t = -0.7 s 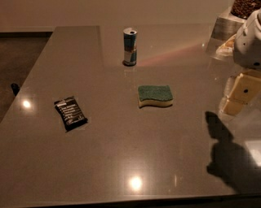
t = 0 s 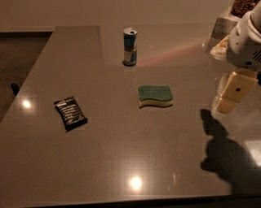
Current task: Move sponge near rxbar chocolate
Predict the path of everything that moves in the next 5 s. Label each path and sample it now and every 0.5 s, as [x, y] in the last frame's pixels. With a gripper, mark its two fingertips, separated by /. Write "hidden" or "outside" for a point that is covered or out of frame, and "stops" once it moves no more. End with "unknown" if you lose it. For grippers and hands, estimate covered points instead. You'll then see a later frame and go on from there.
green and yellow sponge: [155, 96] [155, 96] [155, 96] [155, 96] [155, 96] [150, 99] [146, 102] [129, 101] [113, 104] [99, 105] [96, 109]
robot gripper: [217, 116]/[211, 55] [194, 117]/[191, 63] [171, 119]/[170, 70] [159, 118]/[160, 76] [151, 115]/[153, 81] [146, 110]/[147, 86] [141, 105]/[141, 90] [125, 105]/[124, 89] [109, 108]/[107, 91] [96, 109]/[94, 92] [93, 116]/[90, 84]

